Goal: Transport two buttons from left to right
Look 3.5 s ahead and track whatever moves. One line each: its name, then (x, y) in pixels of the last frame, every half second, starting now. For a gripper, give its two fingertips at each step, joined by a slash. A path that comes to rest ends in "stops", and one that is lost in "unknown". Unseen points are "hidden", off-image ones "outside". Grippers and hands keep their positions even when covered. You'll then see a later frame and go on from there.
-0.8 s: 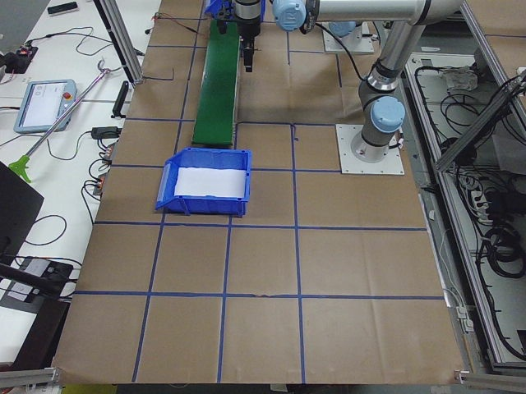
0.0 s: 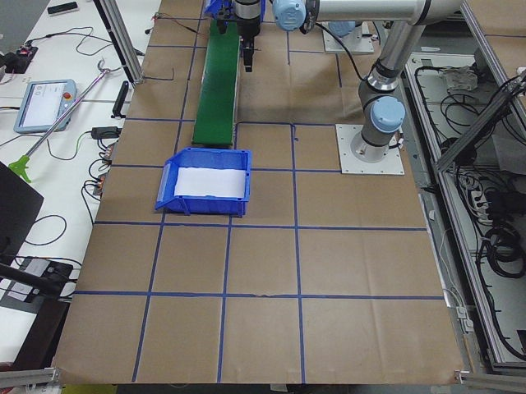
robot's right gripper: (228, 0)/outside outside outside outside outside outside stops

